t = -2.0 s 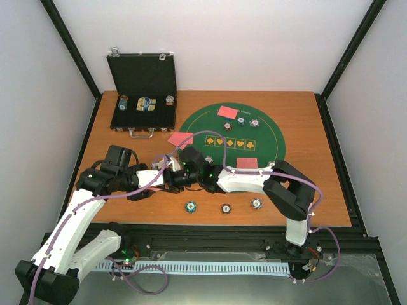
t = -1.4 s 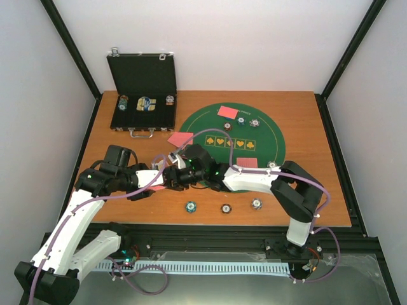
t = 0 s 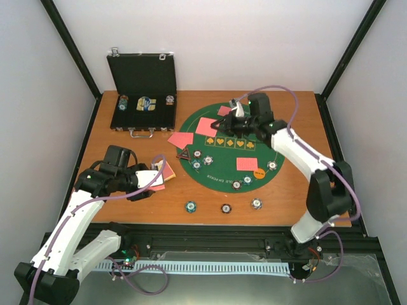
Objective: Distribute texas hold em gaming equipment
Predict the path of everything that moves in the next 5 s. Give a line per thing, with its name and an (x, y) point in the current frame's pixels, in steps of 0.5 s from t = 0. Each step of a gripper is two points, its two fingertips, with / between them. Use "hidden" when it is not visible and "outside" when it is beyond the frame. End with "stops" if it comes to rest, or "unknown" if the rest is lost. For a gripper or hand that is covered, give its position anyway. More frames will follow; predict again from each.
red-backed playing card: (207, 127) (223, 112) (224, 114) stops
robot's right gripper: (211, 127)/(211, 127) (224, 110)/(224, 111) (226, 112)/(228, 114) (228, 110)/(237, 116) (236, 106)/(250, 114) (213, 152)/(225, 157) (189, 176)/(199, 179) (166, 180)/(176, 182) (153, 185)/(164, 188) (149, 185)/(159, 188) (159, 184)/(168, 187)

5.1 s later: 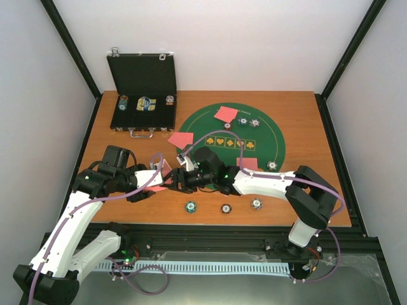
red-backed playing card: (157, 182) (163, 180) (176, 172) (237, 163) (249, 167) (249, 167) hidden (249, 167) stops
robot's right gripper: (160, 184)/(168, 187) (166, 183)/(168, 184) (181, 175)/(182, 175) (247, 166)/(248, 167) (249, 162)/(249, 162) (213, 167)/(223, 171) (173, 183)/(185, 185) (155, 184)/(166, 187) (147, 187)/(156, 190) (152, 186)/(159, 189) (159, 186)/(164, 188)

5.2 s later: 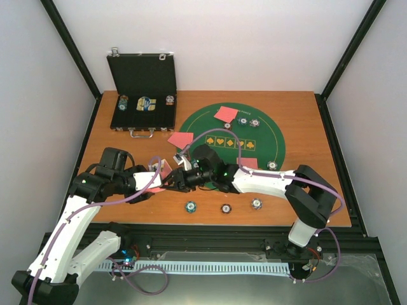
red-backed playing card: (155, 183) (158, 182) (155, 183) (155, 183) (156, 183) (159, 181) (165, 177) (174, 170) hidden hidden hidden
robot's right gripper: (160, 186)/(165, 187) (165, 184)/(168, 185) (161, 184)/(169, 187) (154, 186)/(163, 189) (150, 186)/(159, 190) (162, 184)/(165, 185) (166, 184)/(166, 184) (183, 168)/(183, 168) (213, 142)/(213, 142) (220, 131)/(220, 131) (210, 138)/(210, 138)

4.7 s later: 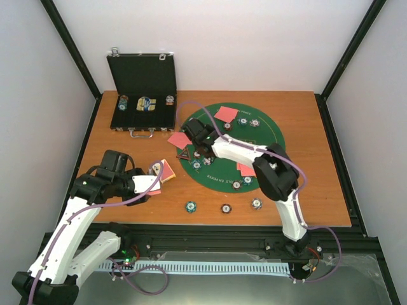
robot's right gripper: (211, 132)/(212, 132) (211, 140)/(211, 140) (208, 150)/(213, 140) (210, 130)/(230, 117) (212, 135)/(230, 140) (177, 174)/(190, 177) (166, 183)/(177, 186) (156, 184)/(165, 188) (142, 184)/(150, 188) (141, 186)/(148, 190) (146, 187)/(152, 190)

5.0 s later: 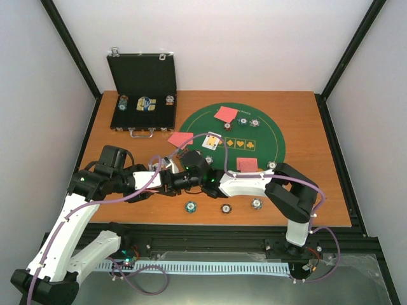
red-backed playing card: (151, 183) (151, 184) (154, 183) (158, 181) (164, 179) (180, 164) hidden hidden hidden hidden hidden
robot's right gripper: (145, 187)/(151, 190) (151, 186)/(157, 189) (160, 184)/(165, 187) (164, 183)/(166, 185) (169, 183)/(169, 183) (188, 168)/(188, 168) (216, 148)/(216, 148) (229, 136)/(229, 136) (219, 140)/(219, 140) (216, 150)/(222, 140) (213, 147)/(227, 131)

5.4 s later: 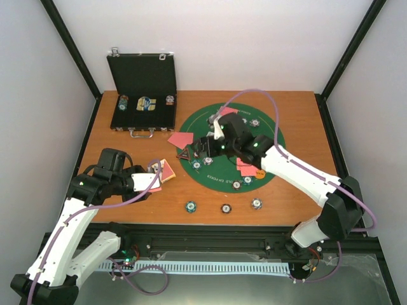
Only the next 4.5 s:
robot's right gripper: (191, 147)/(210, 143) (162, 183)/(178, 183) (153, 189)/(166, 191) (147, 187)/(158, 191) (146, 186)/(155, 190) (154, 184)/(161, 187) (156, 185)/(165, 188) (145, 190)/(154, 193) (152, 187)/(158, 190) (159, 185)/(162, 187)

